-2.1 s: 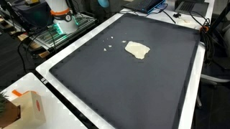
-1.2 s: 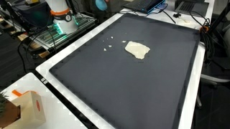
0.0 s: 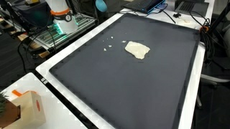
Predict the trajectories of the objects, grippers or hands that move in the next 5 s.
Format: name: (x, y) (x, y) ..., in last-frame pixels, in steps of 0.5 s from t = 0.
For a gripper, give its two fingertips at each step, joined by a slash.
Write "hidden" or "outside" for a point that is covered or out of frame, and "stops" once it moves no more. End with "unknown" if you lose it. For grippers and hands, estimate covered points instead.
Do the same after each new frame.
blue plastic spoon: (101, 4) (101, 4) (101, 4) (110, 6) (129, 7) (139, 15) (147, 23) (151, 29) (154, 32) (154, 35) (153, 37)
gripper: outside outside outside (102, 1)/outside (121, 6)/outside (134, 17)/(137, 7) (139, 26)/(143, 17) (141, 32)/(146, 24) (144, 36)/(149, 27) (143, 37)/(149, 29) (142, 40)/(148, 32)

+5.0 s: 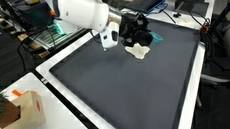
blue plastic spoon: (153, 37) (151, 38) (143, 37) (137, 37) (131, 36) (129, 35) (127, 33) (124, 32) (117, 33) (111, 33) (112, 35)
gripper: (142, 40)/(148, 32) (140, 39)/(146, 30) (134, 37)/(140, 29) (128, 34)/(135, 27) (123, 31)/(131, 26) (121, 26)/(129, 23) (119, 24)/(127, 21) (118, 25)/(126, 22) (111, 23)/(121, 24) (110, 19)/(119, 25) (114, 21)/(121, 28)

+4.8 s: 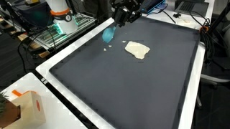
blue plastic spoon: (110, 33) (115, 38) (119, 42) (122, 44) (129, 46) (138, 48) (146, 48) (151, 44) (156, 41) (158, 36) (158, 32)
gripper: (111, 20)/(119, 26) (118, 24)/(124, 31) (123, 30)/(128, 36) (126, 32)/(130, 37) (132, 33)/(134, 38) (142, 36)/(143, 40) (150, 37)/(150, 41) (155, 34)/(155, 37) (159, 29)/(159, 31) (159, 25)/(160, 25) (157, 23)/(159, 21)

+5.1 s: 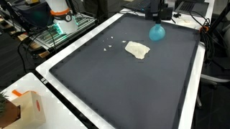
blue plastic spoon: (157, 31) (155, 27) (153, 23) (150, 20) (148, 19) (149, 19) (151, 18) (148, 19) hidden hidden (142, 44)
gripper: (156, 23)/(158, 20) (152, 20)/(155, 16) (150, 16)/(153, 12) (146, 13)/(150, 9) (145, 11)/(149, 8) (145, 12)/(150, 7) (148, 17)/(150, 9) (142, 23)/(144, 14) (140, 34)/(142, 25) (136, 43)/(140, 34) (134, 48)/(139, 41)

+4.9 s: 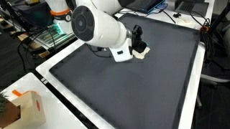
blue plastic spoon: (142, 44) (141, 47) (141, 47) (142, 46) (142, 46) (141, 46) (141, 46) (141, 46) (140, 45) (141, 38) (140, 31)
gripper: (134, 47)/(139, 40) (133, 52)/(138, 45) (132, 54)/(137, 47) (133, 52)/(137, 46) (134, 51)/(137, 45) (132, 53)/(136, 46) (134, 52)/(137, 45) (133, 52)/(136, 46) (132, 50)/(136, 43) (134, 42)/(137, 35) (133, 34)/(137, 27)

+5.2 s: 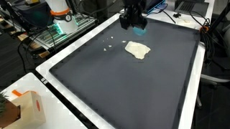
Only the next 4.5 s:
blue plastic spoon: (139, 29) (134, 25) (130, 23) (130, 23) (129, 25) (130, 34) (124, 40) (112, 37) (118, 42) (125, 46)
gripper: (131, 29)/(137, 23) (127, 20)/(133, 18) (124, 14)/(130, 13) (124, 14)/(130, 13) (121, 14)/(128, 15) (128, 23)/(135, 26) (122, 27)/(129, 33) (115, 22)/(119, 30) (120, 29)/(124, 36) (128, 34)/(131, 40)

